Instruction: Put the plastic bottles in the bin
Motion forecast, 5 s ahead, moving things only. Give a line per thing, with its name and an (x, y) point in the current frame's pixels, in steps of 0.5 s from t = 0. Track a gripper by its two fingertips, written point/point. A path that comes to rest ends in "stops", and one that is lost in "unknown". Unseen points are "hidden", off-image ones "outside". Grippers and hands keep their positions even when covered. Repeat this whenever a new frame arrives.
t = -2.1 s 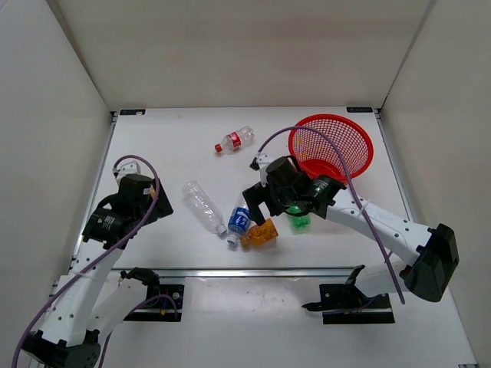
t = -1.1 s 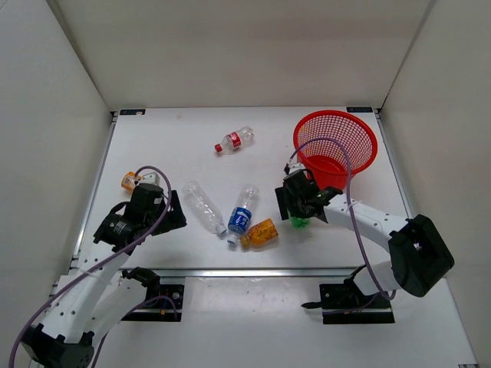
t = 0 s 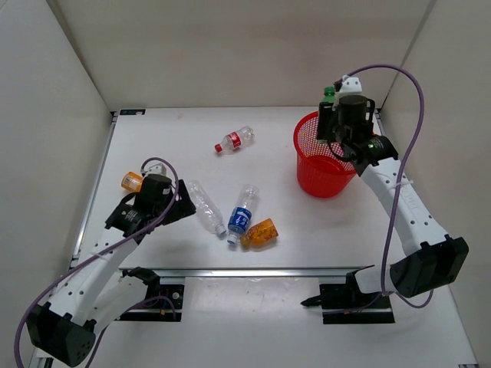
green plastic bottle: (326, 117) (321, 170) (321, 174) (321, 174) (321, 174) (324, 176) stops
clear unlabelled bottle: (204, 208) (204, 208) (204, 207) (206, 202) (237, 146) (296, 115) (332, 155) stops
blue-label bottle: (242, 215) (242, 215) (242, 215) (242, 215) (242, 215) (242, 215) (242, 215) (242, 215) (242, 215) (239, 203) (231, 167)
robot's left gripper: (169, 216)/(194, 207) (179, 210)/(202, 201) (188, 209)/(210, 199) (199, 204)/(210, 199) (229, 141)/(243, 137) (315, 80)/(330, 79) (313, 110)/(340, 113) (194, 169)/(220, 164) (153, 236)/(177, 222) (140, 230)/(164, 214) (134, 221)/(158, 204)
robot's right gripper: (321, 125)/(337, 124) (326, 138)/(358, 138) (348, 138)/(384, 141) (383, 166)/(418, 178) (384, 186)/(411, 205) (365, 198)/(390, 219) (381, 188)/(410, 208) (283, 176)/(315, 168) (240, 199)/(266, 193) (234, 205)/(257, 204) (223, 168)/(238, 167)

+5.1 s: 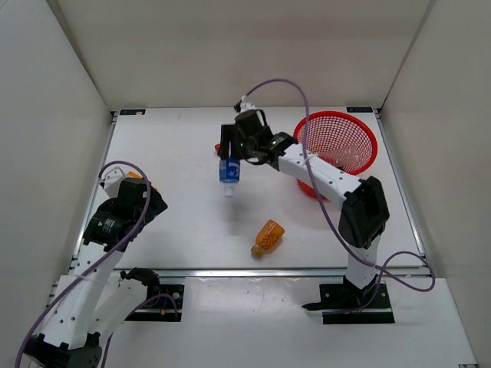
blue-label bottle: (230, 163) (317, 115) (312, 151) stops
orange bottle: (139, 186) hidden hidden (134, 188) (134, 188) (165, 161) (253, 127) (332, 122) (338, 174) stops
orange bottle: (268, 238) (263, 235) (259, 234) stops
robot's left gripper: (134, 219)/(158, 202) (140, 212)/(163, 196) (136, 205)/(157, 188) (128, 199)/(146, 182) (127, 197)/(141, 181) (148, 178)/(162, 167) (255, 95)/(273, 91) (321, 119)/(344, 121) (281, 128)/(307, 133) (159, 194)/(185, 185) (144, 211)/(171, 200)
robot's right gripper: (221, 152)/(237, 151) (325, 89)/(346, 90) (336, 118)/(370, 120) (386, 160)/(418, 174) (388, 170)/(420, 186) (375, 186)/(406, 201) (372, 197)/(403, 213) (359, 200)/(390, 214) (336, 192)/(368, 196) (254, 216)/(282, 207) (243, 232)/(271, 228)

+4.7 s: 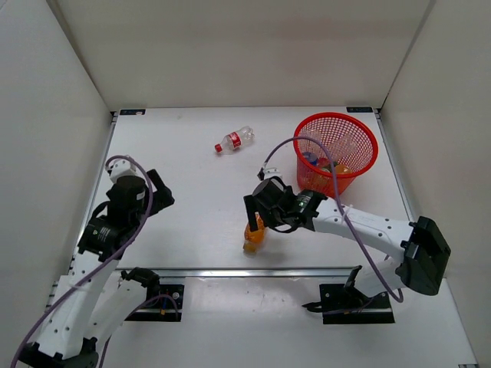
orange bottle: (255, 232) (258, 232) (267, 167) (302, 166) (317, 167) stops
red-label bottle: (235, 140) (235, 140) (235, 140) (235, 140) (235, 140) (235, 140) (235, 140) (236, 144) (241, 150) (262, 115) (319, 117)
robot's left gripper: (144, 202)/(170, 190) (142, 213)/(169, 204) (144, 211)/(171, 201) (153, 207)/(179, 198) (177, 160)/(202, 155) (222, 116)/(238, 117) (226, 125)/(241, 127) (239, 138)/(256, 143) (236, 147)/(249, 152) (253, 110)/(271, 113) (321, 98)/(339, 100)
robot's right gripper: (252, 223)/(279, 216) (248, 236)/(269, 233) (252, 179)/(272, 178) (324, 134)/(349, 137) (351, 128)/(383, 136) (354, 143)/(386, 149) (355, 150)/(387, 158) (359, 154)/(392, 163) (364, 163)/(397, 173) (375, 205)/(406, 223) (353, 215)/(383, 230)

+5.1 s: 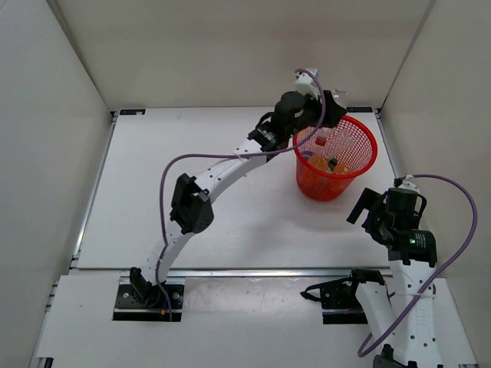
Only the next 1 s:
red-label bottle: (331, 117) (352, 153) (352, 155)
robot's left gripper: (328, 107)/(346, 110) (312, 119)/(338, 126) (150, 212)/(177, 204)
robot's right gripper: (352, 215)/(382, 229) (350, 216)/(380, 229) (311, 227)/(339, 226)

